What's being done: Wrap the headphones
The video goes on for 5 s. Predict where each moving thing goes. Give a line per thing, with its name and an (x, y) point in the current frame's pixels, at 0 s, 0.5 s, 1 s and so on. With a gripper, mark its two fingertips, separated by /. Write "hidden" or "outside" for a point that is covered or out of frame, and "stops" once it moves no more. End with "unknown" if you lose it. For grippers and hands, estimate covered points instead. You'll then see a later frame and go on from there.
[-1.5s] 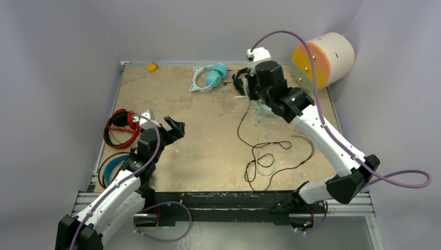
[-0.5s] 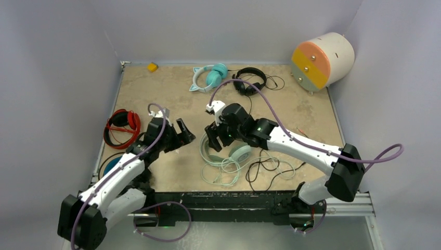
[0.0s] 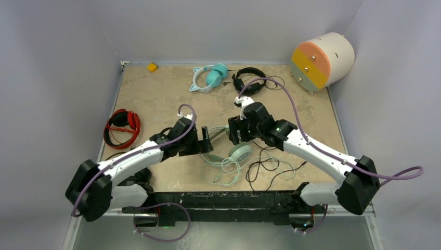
mint green headphones: (227, 146) (227, 146) (228, 146) (228, 146) (228, 146) (226, 144) (210, 128) (193, 110) (163, 94) (134, 80) (133, 84)
black headphone cable: (267, 148) (267, 148) (267, 148) (267, 148) (267, 148) (267, 148) (265, 148) (258, 146) (252, 145) (247, 144) (247, 144)
robot's left gripper: (193, 151)/(212, 148) (193, 147)/(212, 144) (191, 148)/(211, 145) (196, 149)/(213, 148) (201, 148)/(207, 147) (200, 145)/(202, 145) (178, 126)/(179, 126) (161, 106)/(163, 106) (132, 89)/(134, 88) (87, 88)/(90, 87) (88, 92)/(90, 91)
robot's right gripper: (230, 137)/(244, 131) (233, 141)/(248, 137) (240, 143)/(250, 143) (240, 144)/(248, 144) (241, 144)/(249, 144) (246, 138)/(258, 137) (253, 130)/(265, 127) (240, 126)/(251, 122) (235, 125)/(249, 125) (220, 133)/(232, 132) (223, 154)/(239, 147)

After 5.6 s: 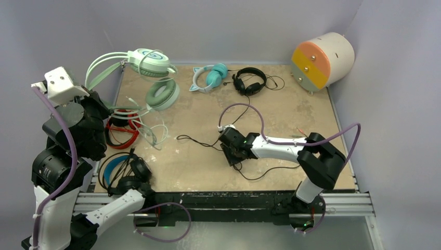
mint green headphones: (138, 83) (152, 87) (198, 107) (208, 106) (214, 101) (212, 102) (205, 115) (197, 115) (191, 92) (198, 109) (203, 115)
black headphone cable: (247, 144) (281, 129) (285, 130) stops
robot's left gripper: (94, 91)/(96, 90) (104, 91)/(106, 90) (161, 103)/(162, 103) (178, 100)/(180, 100) (182, 102)/(183, 102) (182, 105)/(184, 104) (175, 113)/(176, 112) (166, 128)/(167, 127) (156, 97)/(157, 97) (166, 107)/(167, 107) (173, 110)/(174, 110)
robot's right gripper: (231, 161)/(237, 158) (306, 108)/(306, 108) (292, 77)/(313, 85) (241, 133)/(252, 131) (229, 149)/(235, 141) (211, 149)/(217, 139) (225, 136)/(225, 135) (244, 128)/(247, 126) (231, 138)/(246, 133) (219, 129)/(232, 121) (209, 131)/(215, 117)

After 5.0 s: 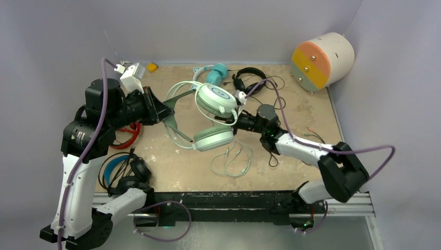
mint green headphones: (203, 115) (205, 102) (201, 87) (192, 79) (192, 91) (193, 112) (193, 117) (192, 123) (192, 107) (197, 87) (197, 79)
robot's left gripper: (173, 110)/(174, 110) (179, 107)/(180, 106) (170, 97)/(172, 96) (161, 88)/(162, 87) (159, 95)/(161, 94) (158, 105)/(160, 105) (162, 110)/(164, 110) (164, 117)/(166, 117) (156, 112)/(157, 112) (168, 97)/(169, 96) (165, 85)/(167, 85)
robot's right gripper: (208, 131)/(214, 118) (196, 134)/(196, 133) (194, 156)/(194, 156) (192, 169)/(192, 168) (193, 156)/(193, 156) (207, 128)/(207, 128) (211, 113)/(213, 112) (210, 98)/(213, 96) (220, 135)/(225, 128) (211, 149)/(222, 138) (197, 142)/(204, 130)

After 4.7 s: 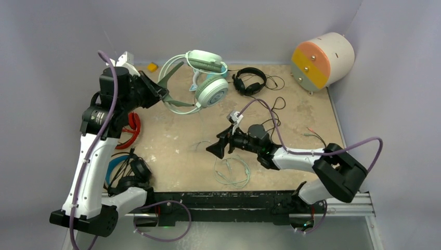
mint green headphones: (197, 82) (197, 76) (198, 74) (191, 72) (185, 91) (185, 113) (193, 118) (201, 123) (205, 124) (205, 133) (207, 138)
robot's left gripper: (167, 91)/(168, 90) (165, 84)/(166, 83) (166, 83)/(167, 82) (166, 78)/(167, 77) (145, 99)/(147, 99) (154, 109)/(155, 109) (167, 118)/(169, 118) (176, 124)/(177, 124) (180, 127)/(181, 127) stops
robot's right gripper: (206, 148)/(215, 136) (191, 138)/(197, 126) (186, 129)/(189, 125) (183, 156)/(183, 156) (189, 147)/(189, 147) (210, 117)/(210, 117) (209, 108)/(210, 106) (202, 111)/(202, 111) (207, 108)/(208, 107) (221, 105)/(225, 101) (222, 104)/(226, 100)

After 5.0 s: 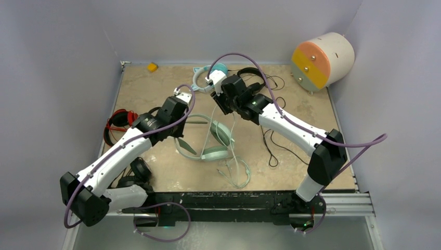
mint green headphones: (207, 138) (208, 138) (205, 137) (202, 133) (210, 131) (219, 128) (218, 124) (209, 120) (203, 117) (205, 113) (209, 88)
robot's left gripper: (178, 129)/(180, 130) (187, 132)/(189, 133) (173, 126)/(175, 127) (175, 127)/(177, 127) (191, 133)/(192, 134) (197, 131)/(199, 131) (183, 116)/(185, 116) (176, 111)/(178, 110) (170, 118)/(172, 118) (175, 117)/(176, 117) (177, 92)/(178, 91)
robot's right gripper: (221, 104)/(226, 100) (227, 111)/(231, 108) (238, 98)/(239, 98) (237, 93)/(238, 92) (226, 106)/(227, 105) (224, 117)/(225, 116) (221, 121)/(223, 120) (214, 128)/(214, 128) (234, 107)/(234, 107) (232, 115)/(232, 115) (208, 143)/(208, 143)

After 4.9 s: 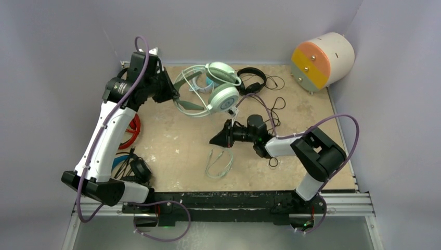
mint green headphones: (209, 89) (203, 83) (194, 96) (189, 108) (197, 114) (200, 115) (199, 114) (199, 114) (198, 111) (195, 106) (195, 103)
robot's left gripper: (178, 95)/(179, 94) (170, 89)/(172, 88) (163, 104)/(165, 104) (158, 109)/(160, 109) (169, 113)/(171, 113) (173, 114)/(174, 113) (172, 113)/(173, 113) (172, 115)/(174, 115) (168, 109)/(170, 109) (164, 110)/(165, 109) (162, 106)/(164, 106)
robot's right gripper: (209, 141)/(210, 141) (206, 147)/(206, 147) (204, 144)/(204, 141) (205, 141)/(211, 132) (194, 115)/(200, 110) (189, 113)/(193, 110) (193, 107)/(197, 106) (192, 106)/(201, 103) (197, 99)/(212, 92) (237, 112)/(251, 110) (214, 144)/(224, 138)

